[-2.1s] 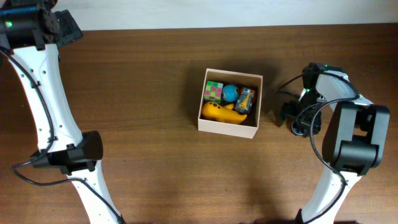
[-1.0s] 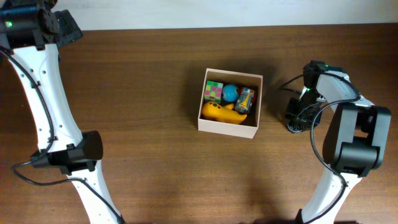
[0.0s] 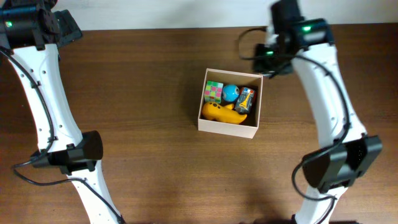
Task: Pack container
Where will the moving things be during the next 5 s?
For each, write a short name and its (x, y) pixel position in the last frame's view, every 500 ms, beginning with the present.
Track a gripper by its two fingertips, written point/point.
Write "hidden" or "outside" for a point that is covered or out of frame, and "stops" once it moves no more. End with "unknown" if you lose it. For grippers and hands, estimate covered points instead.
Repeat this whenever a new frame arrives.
small black round toy: (264, 69) (224, 98) (226, 103) stops
robot's right gripper: (249, 67)/(263, 68) (215, 98)/(230, 96) (220, 97)/(238, 95) (210, 43)/(244, 35) (265, 28)/(311, 21) (365, 61)/outside (380, 68)/outside (326, 96)/(363, 111) (299, 123)/(333, 130) (303, 128)/(338, 134) (302, 129)/(336, 135)

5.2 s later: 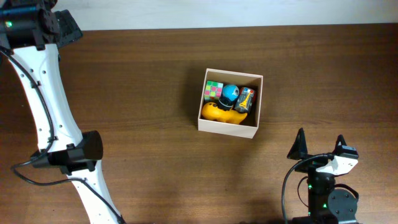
robot's left gripper: (32, 50)/(68, 34) (32, 50)/(68, 34) (32, 50)/(68, 34) (39, 49)/(74, 33) (20, 28)/(57, 7) (5, 59)/(43, 33) (40, 112)/(73, 90) (61, 146)/(92, 128) (79, 159)/(107, 144) (92, 163)/(121, 150) (97, 176)/(126, 163)
robot's right gripper: (301, 129)/(336, 135) (297, 135)/(330, 141) (288, 157)/(320, 163) (287, 164)/(319, 170) stops

